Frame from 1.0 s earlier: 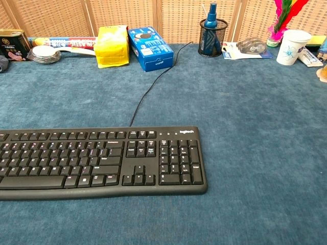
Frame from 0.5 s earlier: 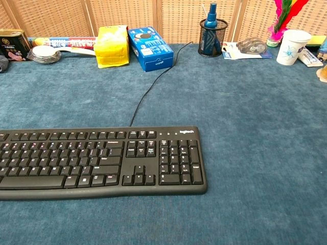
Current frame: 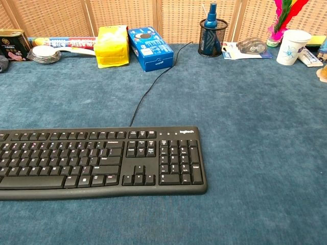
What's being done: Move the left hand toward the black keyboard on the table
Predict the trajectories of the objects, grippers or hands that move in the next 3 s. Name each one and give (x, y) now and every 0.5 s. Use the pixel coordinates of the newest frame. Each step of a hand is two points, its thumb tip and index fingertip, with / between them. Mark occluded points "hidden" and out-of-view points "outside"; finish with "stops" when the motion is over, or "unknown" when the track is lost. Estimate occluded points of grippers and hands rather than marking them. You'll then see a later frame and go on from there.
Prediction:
left robot hand: outside outside (17, 134)/(14, 143) (34, 141)/(29, 150) (45, 144)/(37, 152) (34, 119)/(30, 130) outside

